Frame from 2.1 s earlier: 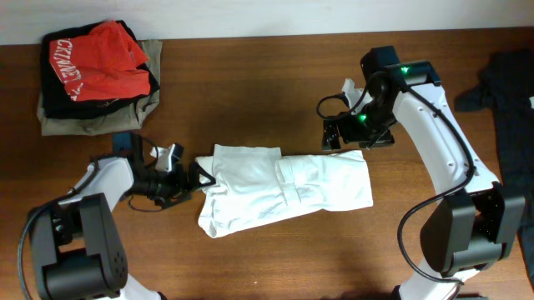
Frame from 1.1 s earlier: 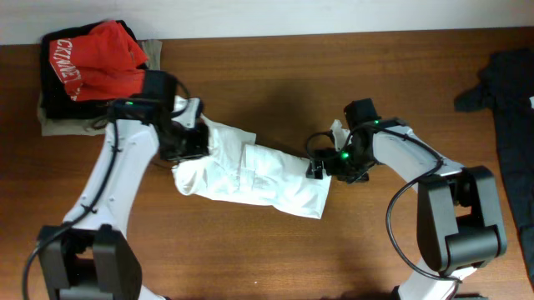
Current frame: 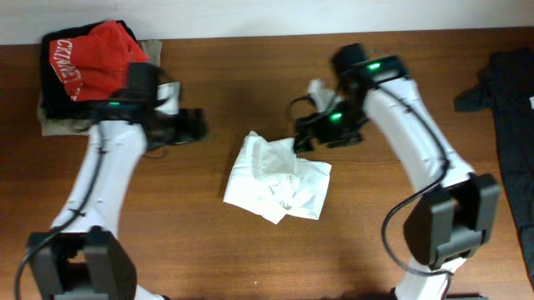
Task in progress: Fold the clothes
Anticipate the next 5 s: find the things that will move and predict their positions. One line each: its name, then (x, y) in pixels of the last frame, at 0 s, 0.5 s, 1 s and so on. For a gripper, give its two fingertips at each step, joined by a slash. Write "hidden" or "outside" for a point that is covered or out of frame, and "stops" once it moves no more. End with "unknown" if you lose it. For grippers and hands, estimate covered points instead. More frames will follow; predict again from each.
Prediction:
white shirt: (278, 181) (278, 181) (278, 181) (310, 181) (334, 191) (349, 203) (350, 208) stops
robot's left gripper: (172, 138)/(209, 130) (142, 150)/(179, 135) (142, 150)/(179, 135) (142, 150)/(179, 135) (147, 149)/(184, 136) (147, 149)/(184, 135) (147, 149)/(184, 135) (254, 183)/(288, 192) (288, 189)/(313, 200) (308, 202)/(308, 202) (307, 187)/(307, 187)
robot's right gripper: (293, 153)/(326, 147) (246, 192)/(276, 167) (283, 168)/(284, 167) (351, 163)/(352, 163) (371, 169)/(371, 169) (368, 242)/(373, 242) (357, 240)/(382, 242) (376, 171)/(415, 189) (379, 171)/(418, 188) (377, 175)/(415, 192) (373, 184)/(410, 201)

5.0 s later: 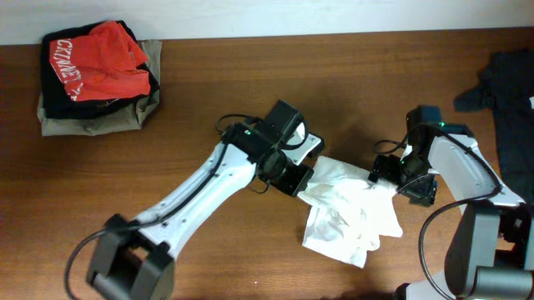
white shirt: (350, 209) (342, 221) (340, 223) (340, 223) (340, 243) (337, 244) (335, 244) (335, 244) (330, 203) (291, 148) (281, 145)
robot's left gripper: (307, 187)/(307, 187) (296, 218)/(320, 239) (297, 226)/(322, 243) (309, 231)/(309, 231) (320, 248)/(320, 248) (328, 233)/(349, 271) (295, 176)/(320, 198) (306, 207)/(324, 227) (326, 223)/(327, 224) (241, 142)/(249, 141) (241, 148)/(268, 144)
robot's right gripper: (373, 184)/(410, 201) (371, 182)/(407, 199) (378, 170)/(412, 189) (378, 169)/(412, 188) (379, 162)/(411, 180) (400, 158)/(429, 181) (402, 159)/(431, 183) (402, 159)/(431, 182) (402, 161)/(430, 184) (382, 160)/(412, 179) (281, 130)/(308, 133)

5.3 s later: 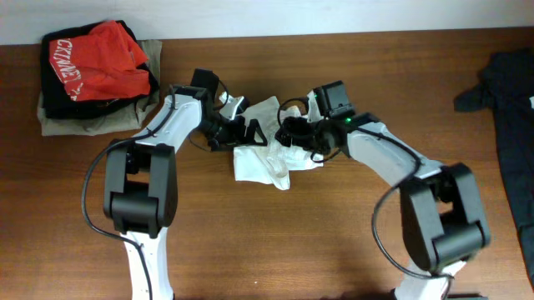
white shirt: (275, 143) (275, 143) (275, 143) (276, 143) (284, 140) (302, 133) (339, 124) (377, 116) (384, 118) (389, 121) (389, 121)
robot's left gripper: (240, 148)/(267, 144) (230, 145)/(256, 141) (229, 145)/(255, 141) (228, 145)/(255, 141) (227, 145)/(254, 141) stops
robot's right gripper: (276, 138)/(300, 144) (267, 148)/(288, 151) (270, 150)/(286, 152) (273, 152)/(282, 153) (288, 143)/(289, 143) (301, 117)/(301, 117) (343, 92)/(344, 92) (409, 106)/(409, 106) (414, 127)/(414, 127) (431, 123)/(450, 128) (409, 118)/(412, 119)

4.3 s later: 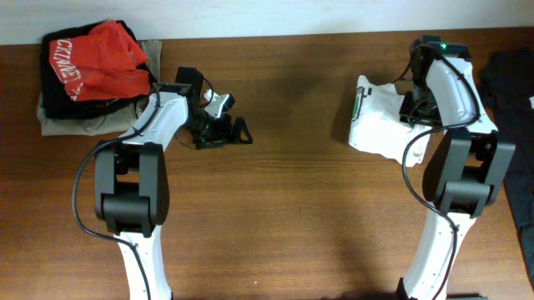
white shirt: (389, 121) (389, 121) (395, 124) (403, 128) (403, 128) (403, 128) (405, 129) (340, 98) (264, 88) (254, 88) (255, 89)
robot's left gripper: (224, 145)/(252, 142) (223, 145)/(251, 142) (223, 145)/(251, 142) (265, 126)/(289, 129) (338, 124)/(360, 141) (367, 128)/(387, 140) (374, 139)/(381, 142) (307, 106)/(308, 106) (220, 109)/(225, 105) (205, 86)/(228, 79) (231, 81)/(251, 82)
robot's right gripper: (415, 127)/(437, 132) (422, 90)/(441, 96) (422, 138)/(422, 138) (392, 85)/(427, 92) (399, 72)/(431, 85) (394, 71)/(424, 84) (394, 75)/(420, 87) (392, 82)/(417, 93) stops

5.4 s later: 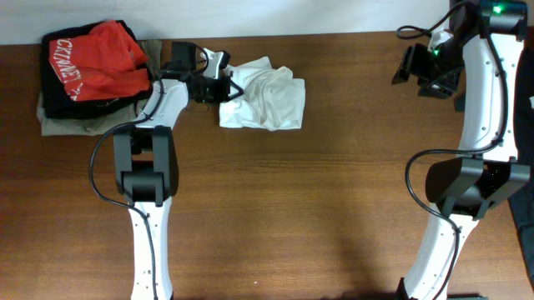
white shirt: (262, 97) (261, 98) (238, 91) (198, 79) (154, 64) (107, 45) (102, 53) (104, 56) stops
robot's left gripper: (242, 92)/(243, 92) (233, 86)/(238, 85) (228, 80)/(229, 80) (175, 68)/(176, 68) (137, 28)/(138, 28) (68, 29)/(69, 28) (50, 46)/(62, 43) (43, 39)/(58, 34) (89, 45)/(101, 42) (71, 20)/(105, 12) (96, 46)/(125, 34)
robot's right gripper: (392, 82)/(417, 93) (392, 82)/(417, 93) (392, 82)/(417, 93) (392, 82)/(417, 93) (390, 91)/(414, 101) (378, 93)/(402, 102) (351, 97)/(375, 103) (343, 99)/(368, 104) (343, 99)/(367, 104) (347, 95)/(371, 100) (387, 163)/(443, 159)

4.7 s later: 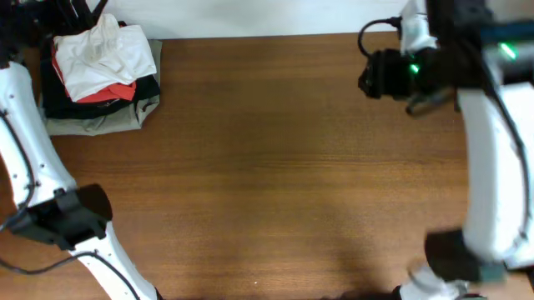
robot's left gripper: (71, 3)/outside (110, 59)/(141, 53) (127, 62)/(165, 64) (125, 63)/(164, 65) (125, 63)/(164, 66) (125, 64)/(164, 66) (125, 64)/(164, 66) (125, 64)/(164, 66) (130, 64)/(170, 68) (160, 139)/(205, 162) (169, 165)/(215, 194)
robot's right gripper: (359, 86)/(392, 88) (420, 211)/(480, 209) (447, 251)/(508, 246) (454, 253)/(517, 253) (412, 196)/(460, 205) (387, 178)/(429, 180) (378, 180)/(420, 179) stops

